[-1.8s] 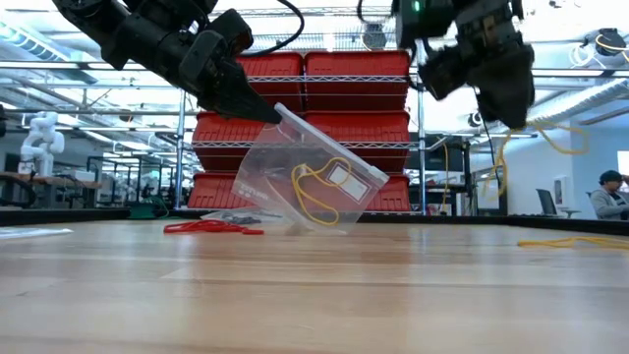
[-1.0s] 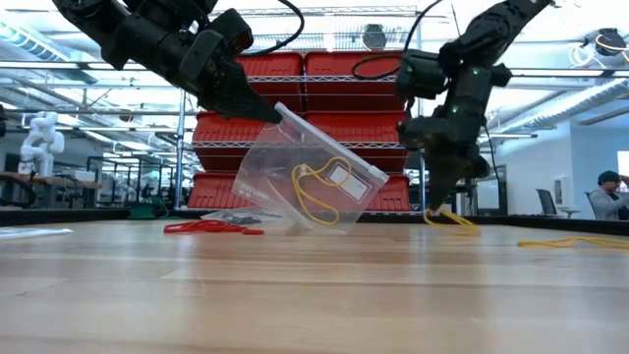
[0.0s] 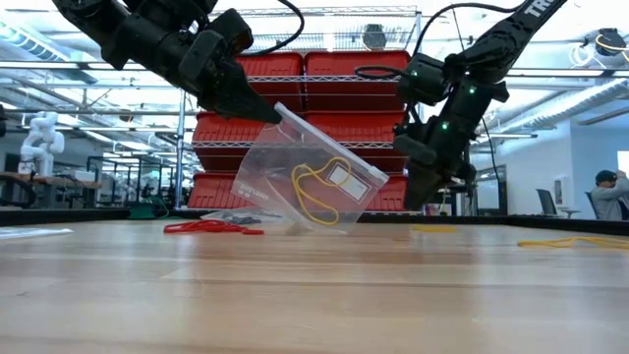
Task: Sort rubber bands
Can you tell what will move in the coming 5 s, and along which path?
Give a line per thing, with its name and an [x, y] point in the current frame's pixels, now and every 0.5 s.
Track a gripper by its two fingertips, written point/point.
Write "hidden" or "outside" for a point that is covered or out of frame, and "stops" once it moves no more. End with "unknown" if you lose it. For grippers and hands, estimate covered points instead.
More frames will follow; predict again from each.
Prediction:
clear zipper bag: [306, 175] [306, 175] [306, 175] [306, 175] [306, 175] [306, 174] [307, 174] [302, 172] [306, 170] [293, 167] [287, 160]
yellow rubber band: [318, 189] [318, 189] [318, 189] [318, 189] [318, 188] [318, 188] [318, 188] [318, 185] [321, 184] [312, 182] [302, 182]
yellow rubber band: [433, 228] [433, 228] [435, 228] [439, 225] [404, 196] [368, 168] [332, 139] [326, 137] [322, 137] [317, 162] [306, 173]
robot's left gripper: [279, 120]/[279, 120] [279, 120]/[279, 120] [279, 120]/[279, 120] [279, 121]/[279, 121] [279, 120]/[279, 120] [280, 119]/[280, 119] [280, 118]/[280, 118] [282, 114]/[282, 114] [283, 113]/[283, 113] [284, 111]/[284, 110] [291, 94]/[291, 94]
robot's right gripper: [406, 208]/[413, 210] [420, 217]/[437, 217] [415, 234]/[437, 231] [424, 242]/[435, 240] [405, 212]/[405, 212] [337, 100]/[337, 100] [320, 130]/[320, 130] [314, 131]/[314, 131] [309, 130]/[310, 131] [306, 142]/[313, 151] [291, 149]/[294, 151]

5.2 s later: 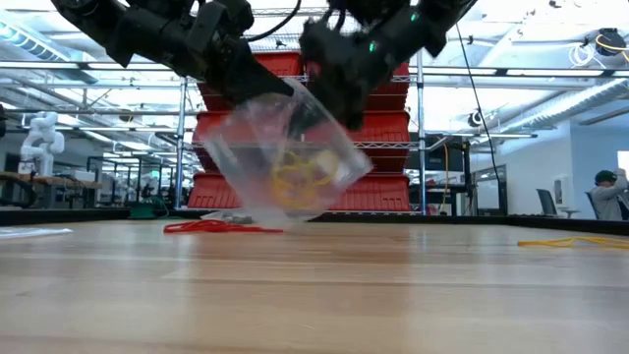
clear zipper bag: [286, 156] [297, 149] [287, 149] [292, 145] [336, 146] [337, 151] stops
yellow rubber band: [297, 183] [297, 176] [289, 180] [303, 176] [359, 179] [347, 194] stops
yellow rubber band: [300, 173] [295, 169] [285, 171] [300, 169] [360, 169] [354, 182] [354, 184] stops
robot's left gripper: [291, 93]/[291, 93] [299, 82]/[299, 81] [309, 83]/[309, 83] [310, 83]/[310, 82] [309, 84]/[309, 84] stops
robot's right gripper: [286, 136]/[286, 137] [289, 128]/[289, 128] [297, 159]/[301, 161] [296, 109]/[309, 127] [336, 66]/[345, 89] [444, 97]/[447, 112] outside outside outside [495, 198]/[495, 198] [561, 195]/[542, 196]

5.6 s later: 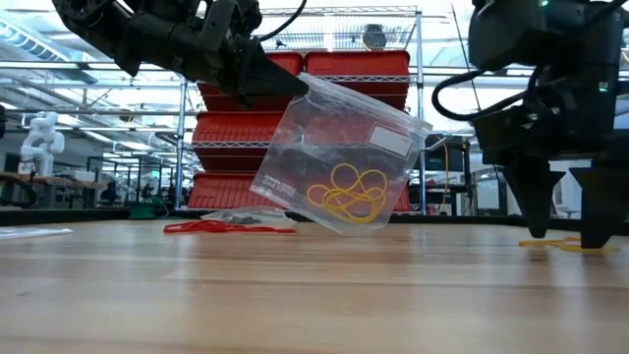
yellow rubber band: [569, 245] [529, 211] [488, 177] [378, 102] [355, 58] [357, 55] [363, 59] [369, 65] [367, 63] [362, 53] [360, 63]
robot's right gripper: [585, 264]/[537, 246] [562, 262]/[547, 257] [518, 221]/[518, 221] [392, 85]/[392, 85] [362, 45]/[362, 45] [365, 30]/[365, 30] [372, 36]/[372, 36] [375, 45]/[375, 45] [375, 43]/[375, 43] [370, 27]/[370, 27] [368, 40]/[368, 40]

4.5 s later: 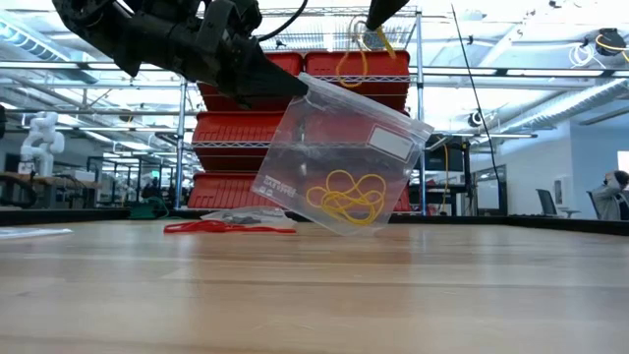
clear zipper bag: [340, 155] [340, 155] [340, 155] [341, 155] [330, 158] [330, 158] [340, 155] [341, 155] [351, 146] [362, 171] [359, 239]
yellow rubber band: [346, 201] [346, 201] [346, 201] [346, 201] [332, 202] [332, 204] [345, 205] [344, 207] [351, 199] [371, 213] [406, 240]
yellow rubber band: [349, 196] [349, 196] [349, 196] [349, 196] [334, 197] [334, 198] [347, 199] [346, 201] [353, 193] [370, 209] [408, 239]
yellow rubber band: [362, 53] [360, 63] [357, 94] [357, 109] [345, 125] [342, 150] [345, 172] [344, 175] [351, 174] [362, 201] [398, 238]
robot's left gripper: [307, 90]/[307, 90] [307, 90]/[307, 90] [307, 90]/[307, 90] [307, 90]/[307, 90] [307, 90]/[307, 90] [307, 89]/[307, 89] [307, 89]/[307, 89] [305, 94]/[305, 94] [303, 75]/[302, 74] [336, 83]/[330, 72] [318, 124]/[310, 112]
robot's right gripper: [370, 27]/[370, 27] [368, 40]/[368, 40] [363, 74]/[363, 74] [356, 94]/[356, 94] [341, 108]/[341, 108] [343, 116]/[345, 120] [358, 83]/[359, 91] [460, 41]/[458, 51] [456, 100]/[455, 101] [426, 59]/[426, 59] [410, 168]/[410, 168]

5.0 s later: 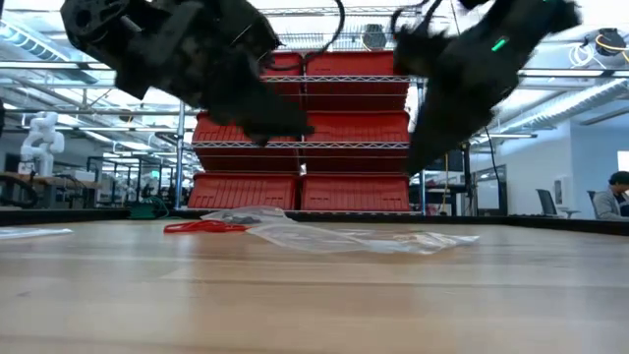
clear zipper bag: [359, 239] [386, 239] [412, 239] [434, 239] [456, 239] [447, 238] [434, 238] [427, 239] [406, 209] [381, 172] [371, 159]
yellow rubber band: [406, 240] [429, 244] [451, 247] [462, 246] [474, 246] [473, 244] [463, 244] [446, 246] [406, 228] [360, 204] [354, 187]
yellow rubber band: [408, 239] [432, 243] [453, 246] [465, 245] [477, 245] [476, 243] [467, 243] [450, 245] [407, 226] [356, 201] [349, 183]
yellow rubber band: [398, 238] [423, 241] [445, 244] [459, 243] [474, 242] [474, 241] [466, 241] [453, 243] [416, 219] [372, 189] [364, 176]
robot's left gripper: [318, 124]/[310, 112] [259, 89]/[258, 88] [255, 80]/[254, 79] [255, 100]/[255, 99] [262, 114]/[261, 114] [234, 167]/[234, 166] [229, 184]/[231, 180] [237, 190]/[241, 183] [239, 197]/[242, 197] [299, 124]/[301, 120] [311, 110]/[312, 95]
robot's right gripper: [410, 168]/[410, 168] [350, 231]/[350, 231] [459, 243]/[459, 243] [474, 158]/[474, 158] [436, 248]/[436, 248] [408, 199]/[408, 199] [366, 199]/[357, 198] [368, 238]/[361, 238] [354, 175]/[354, 175] [373, 112]/[373, 112] [360, 96]/[360, 96]

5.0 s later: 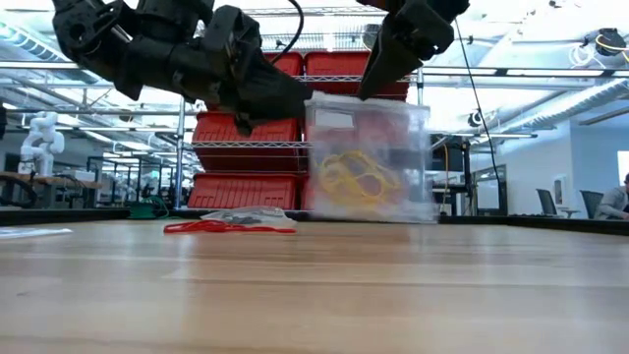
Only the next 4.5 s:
yellow rubber band: [354, 187] [352, 192] [346, 194] [343, 198] [341, 199] [343, 199] [352, 197] [360, 195] [355, 192] [349, 189]
yellow rubber band: [349, 183] [349, 189] [342, 191] [339, 195] [337, 196] [339, 196] [348, 195] [356, 192] [351, 189] [345, 186]
yellow rubber band: [364, 176] [364, 180] [358, 183] [355, 187] [353, 189] [355, 188] [364, 187] [372, 184] [368, 182] [363, 179]
robot's left gripper: [311, 110]/[312, 95] [310, 111]/[312, 98] [310, 110]/[310, 110] [309, 115]/[309, 115] [309, 115]/[309, 115] [309, 114]/[309, 114] [305, 124]/[305, 124] [309, 114]/[309, 112] [310, 106]/[314, 98] [312, 99]/[314, 95]
robot's right gripper: [360, 96]/[360, 96] [358, 92]/[358, 92] [357, 87]/[357, 87] [324, 63]/[325, 67] [309, 109]/[310, 112] [312, 117]/[312, 118] [325, 123]/[325, 123] [329, 113]/[329, 113] [327, 111]/[327, 111] [322, 105]/[322, 105]

